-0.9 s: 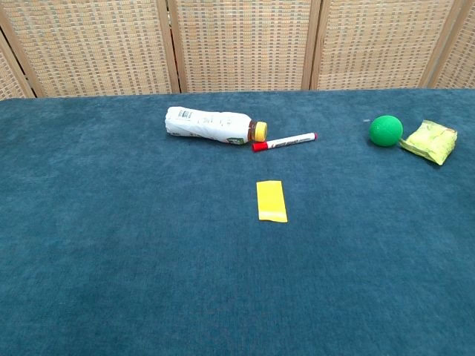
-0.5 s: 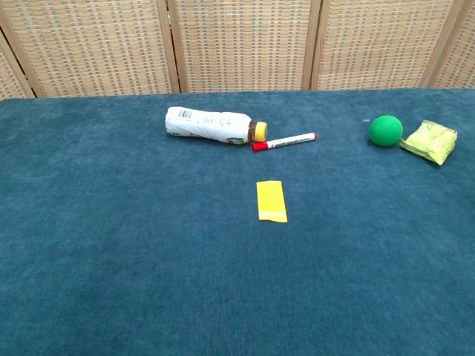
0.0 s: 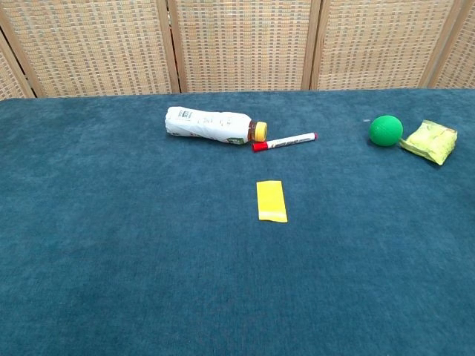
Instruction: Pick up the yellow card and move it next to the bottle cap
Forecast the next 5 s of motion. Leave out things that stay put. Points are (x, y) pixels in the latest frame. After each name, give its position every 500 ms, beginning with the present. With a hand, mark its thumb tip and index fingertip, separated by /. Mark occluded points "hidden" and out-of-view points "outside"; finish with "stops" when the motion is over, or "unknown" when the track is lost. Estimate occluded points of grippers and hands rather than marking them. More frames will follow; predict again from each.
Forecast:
five-fingered robot hand: outside outside outside (358, 179)/(331, 88) (296, 207)/(277, 128) (278, 220)/(261, 149) (273, 224)/(258, 157) (270, 214)/(254, 156) (269, 211)/(254, 170) (270, 218)/(262, 198) (269, 217)/(268, 206)

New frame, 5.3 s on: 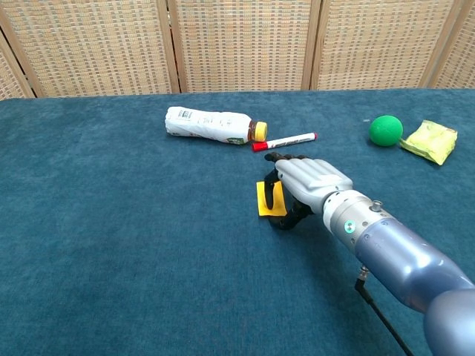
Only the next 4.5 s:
yellow card with tan backing: (272, 199) (271, 197) (271, 195) (270, 195) (266, 189) (267, 164) (296, 136) (348, 133) (385, 160) (396, 188)
five-fingered robot hand: (269, 217)/(270, 208) (271, 214)/(273, 207) (273, 208)/(273, 203) (269, 205)/(270, 199) (262, 191)/(262, 185) (264, 159)/(263, 153) (296, 127)/(296, 121) (355, 121)/(357, 115) (399, 147)/(403, 139) (413, 174)/(417, 164)

